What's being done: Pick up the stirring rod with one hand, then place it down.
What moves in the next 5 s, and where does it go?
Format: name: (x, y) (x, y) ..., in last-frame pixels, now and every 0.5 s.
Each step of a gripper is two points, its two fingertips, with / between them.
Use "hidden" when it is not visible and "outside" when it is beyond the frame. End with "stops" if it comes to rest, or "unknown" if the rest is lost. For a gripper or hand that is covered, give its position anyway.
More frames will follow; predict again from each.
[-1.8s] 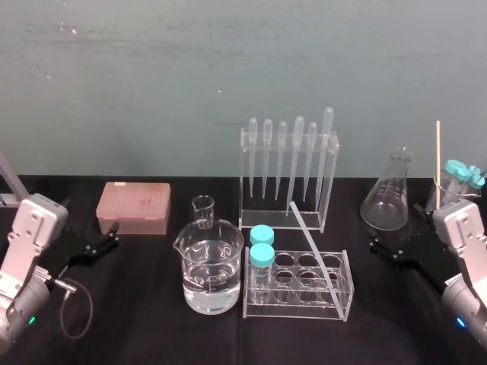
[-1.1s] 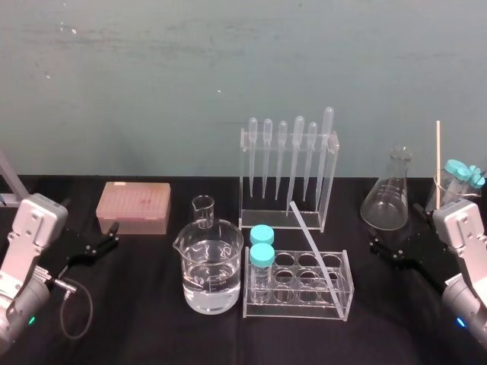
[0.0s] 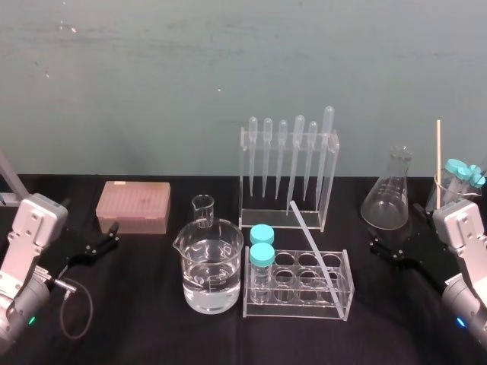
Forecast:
translucent white stirring rod: (317, 259) (317, 259) (317, 259) (317, 259) (317, 259) (317, 259) (317, 259) (318, 258) (320, 253) (332, 212) (350, 177)
robot's right gripper: (370, 228)/(411, 207) (375, 201)/(420, 176) (315, 198)/(357, 162) (287, 211)/(321, 181) (277, 229)/(306, 209) (277, 233)/(306, 212) (279, 230)/(304, 213) (286, 226)/(298, 217) (293, 223)/(296, 221) (310, 178)/(313, 176) (346, 126)/(349, 124)

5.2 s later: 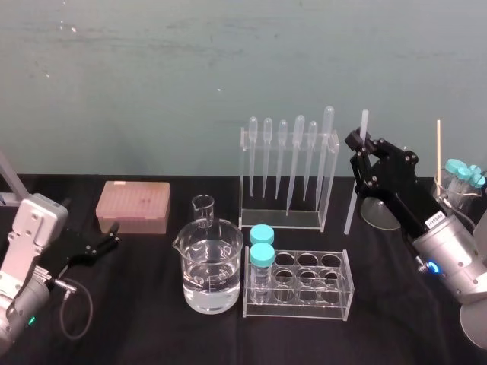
translucent white stirring rod: (357, 172) (356, 188) (356, 188) (356, 188) (356, 188) (356, 188) (356, 188) (356, 188) (352, 194) (336, 216) (323, 235)
robot's right gripper: (350, 133)/(354, 131) (347, 150)/(351, 148) (348, 149)/(351, 147) (348, 148)/(351, 147) (348, 149)/(351, 147) (348, 149)/(351, 147) (348, 149)/(351, 147) (348, 149)/(351, 147) (341, 156)/(344, 153) (320, 179)/(323, 176) (304, 201)/(306, 198)

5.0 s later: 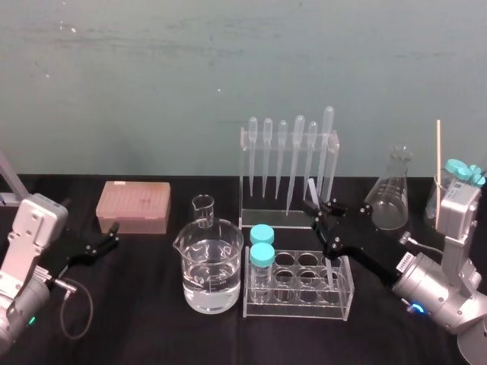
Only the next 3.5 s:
translucent white stirring rod: (323, 235) (317, 251) (317, 252) (317, 254) (317, 258) stops
robot's right gripper: (304, 201)/(306, 198) (292, 219)/(294, 216) (292, 220)/(295, 217) (290, 220)/(295, 214) (281, 226)/(300, 205) (279, 210)/(311, 177) (343, 170)/(384, 151) (364, 216)/(403, 203)

